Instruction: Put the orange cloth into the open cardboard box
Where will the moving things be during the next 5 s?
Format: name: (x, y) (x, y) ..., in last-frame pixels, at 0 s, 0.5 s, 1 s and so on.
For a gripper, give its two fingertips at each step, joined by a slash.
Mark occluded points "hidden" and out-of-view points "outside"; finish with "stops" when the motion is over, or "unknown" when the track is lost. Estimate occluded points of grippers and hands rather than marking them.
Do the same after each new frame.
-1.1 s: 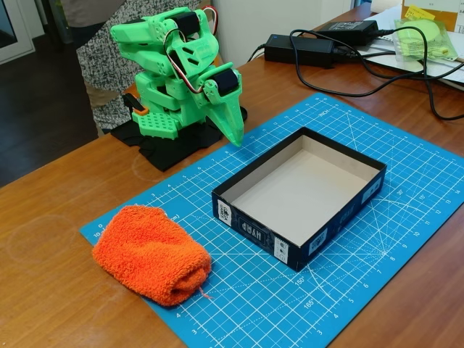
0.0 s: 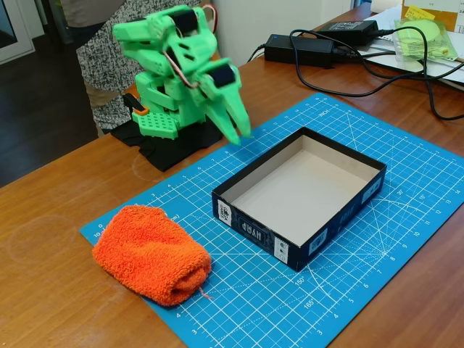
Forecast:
orange cloth: (152, 254) (152, 254) (152, 254) (156, 254) (175, 247) (159, 205) (218, 140) (292, 111) (279, 167) (272, 179) (271, 179)
gripper: (241, 143)/(247, 140) (207, 160)/(215, 166) (131, 192)/(125, 213) (129, 226)/(129, 258) (157, 223)/(162, 254) (149, 207)/(149, 208) (206, 131)/(207, 131) (285, 102)/(286, 102) (292, 106)/(309, 110) (271, 89)/(285, 88) (240, 132)/(240, 132)

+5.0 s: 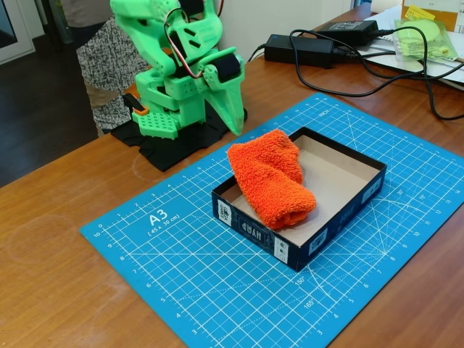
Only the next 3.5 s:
gripper: (241, 132)/(241, 132) (238, 145)/(238, 145) stops

